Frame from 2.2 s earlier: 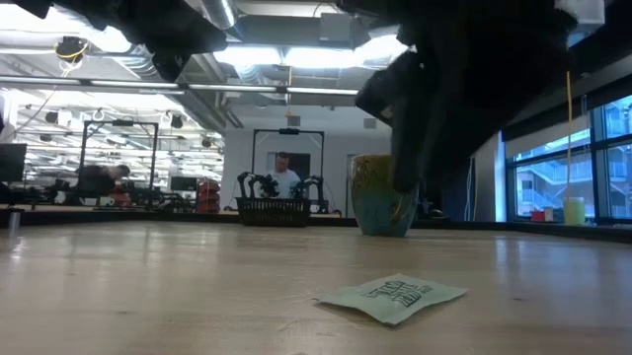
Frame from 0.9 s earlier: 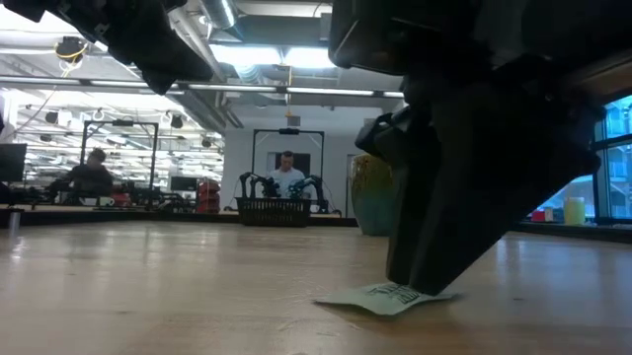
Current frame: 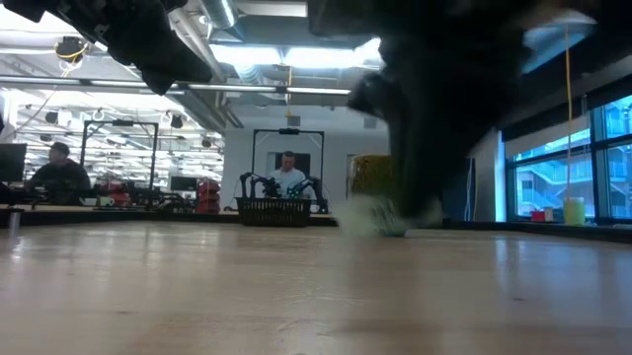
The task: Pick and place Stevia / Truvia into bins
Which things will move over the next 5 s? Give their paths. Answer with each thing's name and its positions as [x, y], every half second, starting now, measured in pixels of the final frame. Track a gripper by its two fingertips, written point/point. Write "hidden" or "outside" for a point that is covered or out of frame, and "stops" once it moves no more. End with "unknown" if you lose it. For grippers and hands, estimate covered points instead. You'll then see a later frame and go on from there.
pale green stevia packet: [385, 216] [321, 62] [300, 89] [295, 138] [289, 173] [291, 187] [291, 197] hidden hidden hidden hidden
robot's left gripper: [210, 78]/[208, 75] [196, 70]/[194, 66] [212, 72]/[211, 69] [226, 84]/[227, 83] [230, 94]/[231, 94] [232, 96]/[233, 95] [233, 95]/[234, 94] [233, 95]/[234, 94] [234, 94]/[235, 93] stops
robot's right gripper: [410, 224]/[408, 224] [329, 65]/[329, 65] [304, 86]/[304, 87] [298, 138]/[298, 138] [293, 168]/[294, 168] [301, 191]/[301, 191] [295, 187]/[297, 188] [295, 182]/[299, 183] [309, 108]/[309, 112] [401, 65]/[399, 73] [579, 76]/[557, 94]

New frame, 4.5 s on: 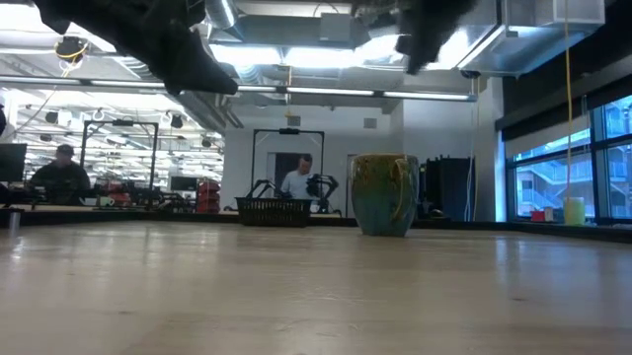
cream sweetener packet: hidden hidden hidden hidden hidden hidden hidden [567, 111] hidden [299, 142] [294, 187]
robot's right gripper: [412, 66]/[409, 74] [587, 78]/[561, 98] outside outside outside outside outside [440, 56]/[440, 56] [323, 71]/[323, 71] [304, 145]/[304, 145] [299, 187]/[299, 187]

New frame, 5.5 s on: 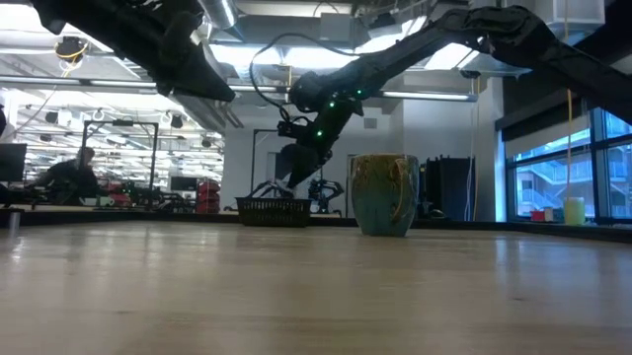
robot's right gripper: [292, 185]/[292, 185] [295, 189]/[296, 189] [295, 189]/[295, 188] [294, 188]/[295, 188] [291, 187]/[294, 186] [285, 119]/[287, 121] [344, 67]/[337, 76] [478, 32]/[449, 49] outside/[628, 165] outside outside

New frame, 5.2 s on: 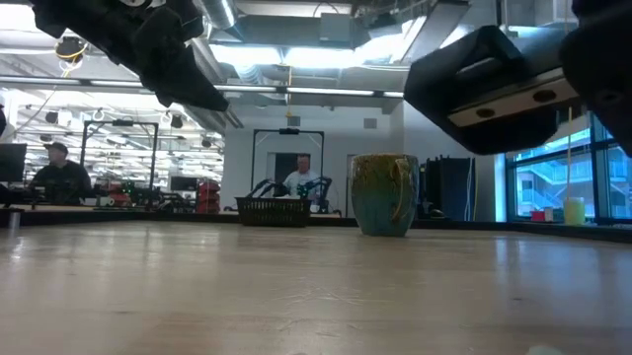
whitish sweetener packet: [553, 353] [458, 224] [363, 96] [306, 71] [296, 146] [293, 186] [292, 194] stops
robot's left gripper: [226, 109]/[226, 107] [226, 108]/[226, 106] [226, 108]/[227, 106] [232, 101]/[233, 99] [232, 102]/[234, 101] [232, 103]/[233, 102] [232, 103]/[233, 102] [232, 97]/[233, 96] [199, 56]/[200, 54] [186, 58]/[186, 56] [176, 74]/[176, 71]
robot's right gripper: outside [493, 144]/[492, 145] [327, 17]/[327, 17] [307, 67]/[307, 67] [292, 143]/[292, 143] [295, 189]/[296, 189] [294, 189]/[295, 189] [302, 146]/[304, 147] [338, 71]/[340, 74] [425, 33]/[425, 38] [473, 38]/[472, 45]

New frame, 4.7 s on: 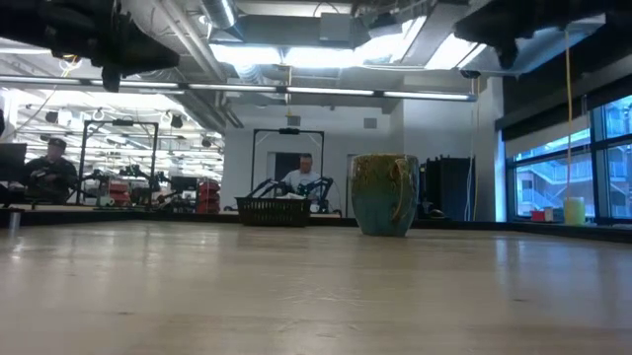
robot's left gripper: [181, 64]/[181, 62] [174, 87]/[175, 84] [173, 98]/[173, 96] stops
robot's right gripper: [451, 29]/[450, 35] [479, 44]/[477, 50] [481, 61]/[479, 67] [484, 72]/[482, 78] [486, 82]/[483, 88] [485, 92]/[483, 98] stops

